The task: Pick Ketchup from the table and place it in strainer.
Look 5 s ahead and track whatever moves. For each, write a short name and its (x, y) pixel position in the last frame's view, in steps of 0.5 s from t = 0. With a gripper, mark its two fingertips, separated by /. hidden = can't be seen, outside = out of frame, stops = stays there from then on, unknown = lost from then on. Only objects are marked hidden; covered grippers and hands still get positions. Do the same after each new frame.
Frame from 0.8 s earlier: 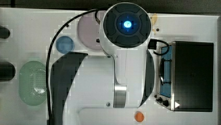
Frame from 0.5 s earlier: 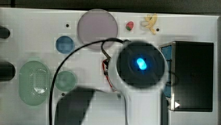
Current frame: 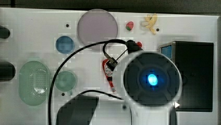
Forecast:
red ketchup bottle: (109, 73) (109, 73) (109, 73) (109, 73) hidden hidden hidden (99, 62) (63, 72) (38, 79) hidden
gripper: (133, 86)/(115, 69) (126, 82)/(109, 73) (122, 74)/(105, 72) (120, 72)/(105, 72) (118, 73)/(104, 75) (115, 76)/(105, 77) (117, 73)/(106, 75) (108, 66)/(94, 68) (65, 74)/(51, 76) (36, 84)/(22, 84) (43, 84)/(26, 82)

